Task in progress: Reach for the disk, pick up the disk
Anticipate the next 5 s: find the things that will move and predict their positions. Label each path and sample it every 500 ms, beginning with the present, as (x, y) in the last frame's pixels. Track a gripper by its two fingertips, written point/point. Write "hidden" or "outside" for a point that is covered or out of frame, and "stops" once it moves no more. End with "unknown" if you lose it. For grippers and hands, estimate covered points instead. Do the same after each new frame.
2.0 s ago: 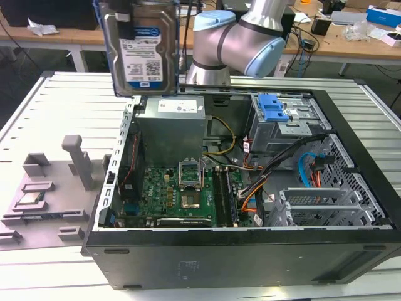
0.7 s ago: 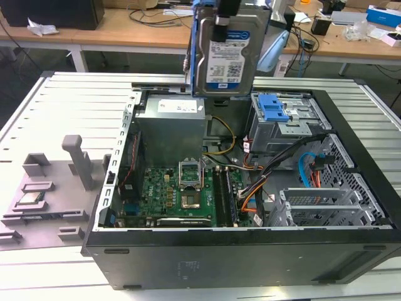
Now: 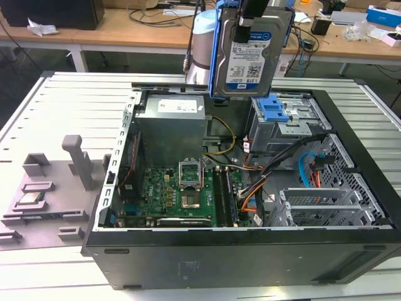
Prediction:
hard disk in blue caddy: (249, 50) (249, 51) (250, 53) (251, 57) (253, 60) (255, 64) (257, 69) (259, 74) (262, 80) (265, 85) (267, 89)
black Robotiq gripper: (241, 42)/(239, 34) (241, 43)/(240, 36) (242, 45)/(241, 38) (244, 49)/(242, 41) (245, 52)/(244, 45) (247, 57)/(246, 49) (249, 62)/(247, 54) (251, 67)/(249, 59) (253, 74)/(252, 66) (255, 80)/(253, 71) (257, 85)/(255, 76)

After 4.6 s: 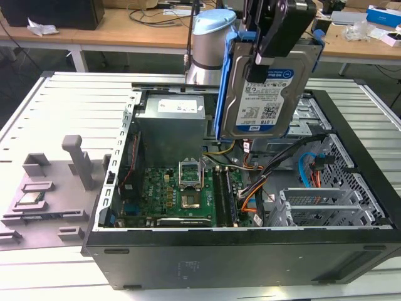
hard disk in blue caddy: (266, 86) (268, 90) (270, 94) (272, 98) (273, 102) (275, 106) (277, 110) (279, 114) (281, 118) (284, 122) (286, 128)
black Robotiq gripper: (256, 81)/(254, 72) (258, 86)/(256, 76) (259, 90)/(257, 81) (261, 95)/(259, 86) (263, 100)/(260, 90) (265, 104)/(262, 95) (267, 109)/(264, 99) (269, 114)/(266, 104) (270, 118)/(268, 108) (272, 123)/(270, 112) (274, 129)/(271, 118)

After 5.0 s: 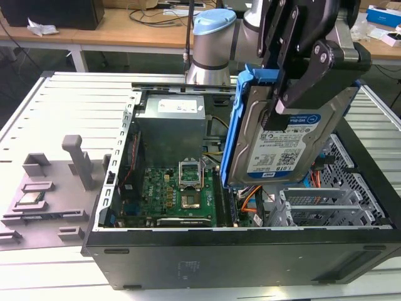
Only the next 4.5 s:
hard disk in blue caddy: (286, 128) (289, 133) (294, 139) (302, 144) (311, 149) (320, 153) (328, 157) (336, 154) (345, 151) (352, 148)
black Robotiq gripper: (274, 129)/(271, 118) (276, 135)/(273, 123) (281, 141)/(278, 129) (291, 146)/(287, 134) (300, 151)/(296, 139) (310, 157)/(305, 144) (320, 160)/(315, 148) (332, 157)/(327, 145) (345, 153)/(339, 141) (355, 150)/(349, 139)

